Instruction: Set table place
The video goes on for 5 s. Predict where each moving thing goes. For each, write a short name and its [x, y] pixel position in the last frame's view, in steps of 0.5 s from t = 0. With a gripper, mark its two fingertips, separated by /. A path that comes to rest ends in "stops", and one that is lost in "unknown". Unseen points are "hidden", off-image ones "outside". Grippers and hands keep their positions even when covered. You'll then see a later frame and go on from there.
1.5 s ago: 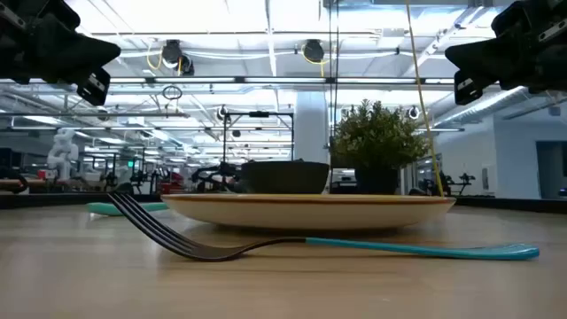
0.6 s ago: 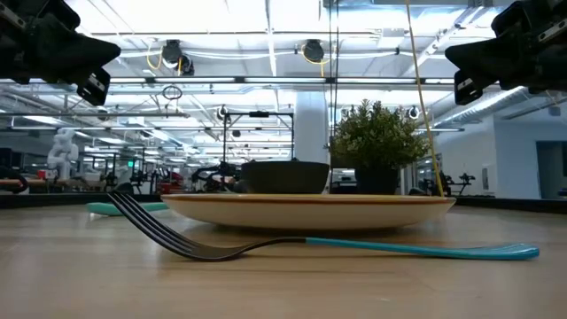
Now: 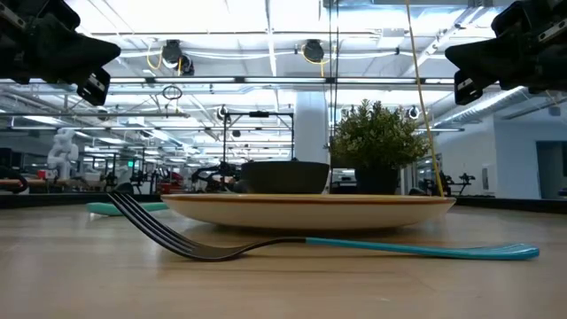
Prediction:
robot's left gripper: [119, 50]/[117, 48] [119, 50]/[117, 48] [119, 50]/[117, 48] [119, 50]/[117, 48] [119, 50]/[117, 48] [119, 50]/[117, 48] [119, 50]/[117, 48] [119, 41]/[117, 40] [130, 49]/[129, 47] [128, 10]/[128, 9] [140, 22]/[140, 21]
robot's right gripper: [449, 71]/[449, 71] [449, 71]/[449, 71] [449, 71]/[449, 71] [449, 71]/[449, 71] [449, 71]/[449, 71] [449, 71]/[449, 71] [449, 71]/[449, 71] [449, 69]/[449, 69] [450, 62]/[450, 62] [443, 34]/[443, 34] [406, 19]/[406, 19]

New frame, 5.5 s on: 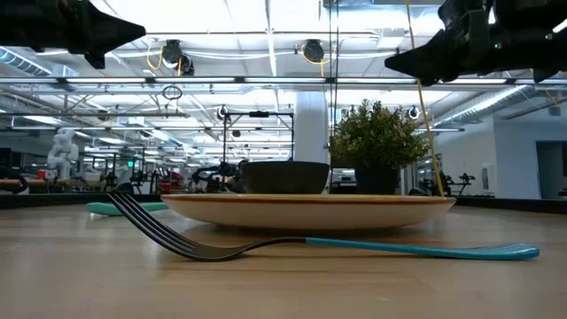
robot's left gripper: [146, 31]/[146, 31] [148, 42]/[148, 42] [166, 67]/[166, 67] [197, 87]/[197, 87] [221, 93]/[221, 93] [247, 104]/[247, 104] [248, 111]/[248, 111] [263, 115]/[263, 115] [269, 134]/[269, 134] [265, 139]/[265, 139] [270, 148]/[270, 148]
robot's right gripper: [385, 63]/[385, 63] [375, 73]/[375, 73] [367, 77]/[367, 77] [370, 74]/[370, 74] [383, 71]/[383, 71] [386, 72]/[386, 72] [386, 73]/[386, 73] [386, 74]/[386, 74] [387, 81]/[387, 81] [386, 79]/[386, 79] [386, 77]/[386, 77]

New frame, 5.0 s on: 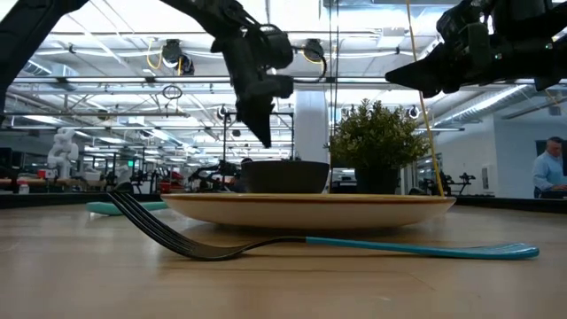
robot's left gripper: [270, 148]/[270, 148] [270, 155]/[270, 155] [269, 155]/[269, 155] [267, 156]/[269, 155] [263, 156]/[268, 156] [266, 157]/[271, 155] [269, 166]/[275, 165] [266, 175]/[272, 177] [270, 175]/[275, 175] stops

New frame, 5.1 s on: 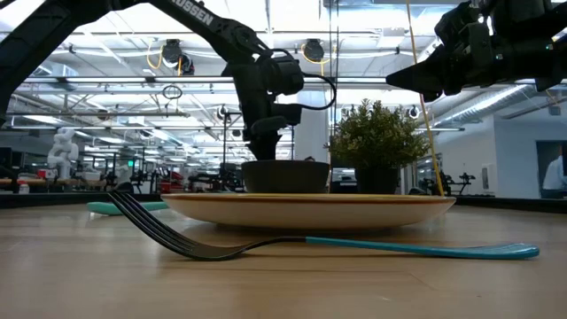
dark gray bowl: [285, 182] [281, 182] [277, 182] [270, 175] [267, 157] [267, 151] [267, 139] [271, 117] [276, 91] [287, 92] [298, 92]
robot's left gripper: [273, 174]/[274, 175] [274, 173]/[274, 174] [271, 175]/[271, 175] [266, 158]/[266, 158] [261, 139]/[261, 138] [262, 138]/[262, 138] [262, 136]/[262, 136] [281, 107]/[281, 107] [282, 102]/[282, 102] [279, 101]/[279, 100] [286, 111]/[286, 111]

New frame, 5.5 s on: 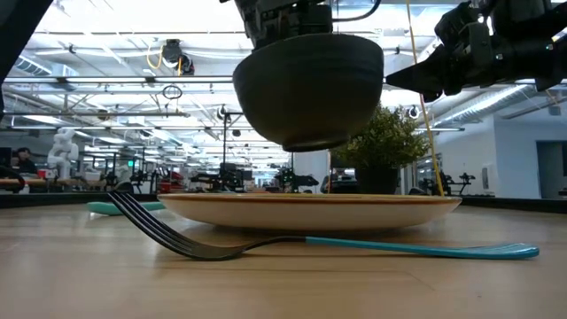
dark gray bowl: [309, 92] [308, 109] [307, 123] [307, 133] [308, 140] [311, 143] [314, 145] [311, 153] [308, 160] [312, 163] [316, 163]
robot's left gripper: [306, 106]/[307, 106] [307, 108]/[307, 108] [306, 124]/[307, 124] [308, 133]/[308, 133] [308, 133]/[308, 133] [310, 139]/[310, 138] [315, 137]/[315, 137] [306, 153]/[306, 153] [305, 155]/[305, 155] [313, 152]/[313, 152] [313, 153]/[313, 153]

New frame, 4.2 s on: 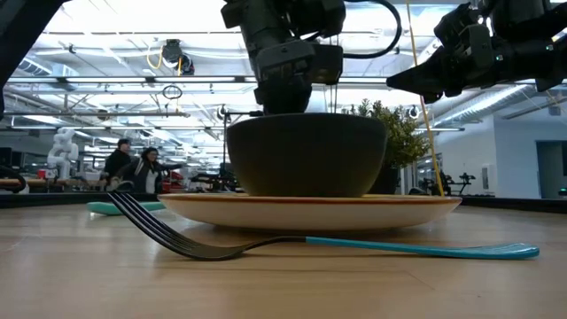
robot's left gripper: [308, 154]/[308, 154] [313, 153]/[313, 152] [313, 153]/[313, 153] [313, 154]/[313, 153] [311, 155]/[312, 155] [311, 156]/[311, 155] [310, 157]/[313, 154] [306, 158]/[309, 154] [304, 144]/[307, 138] [311, 119]/[314, 111] [303, 50]/[306, 36]

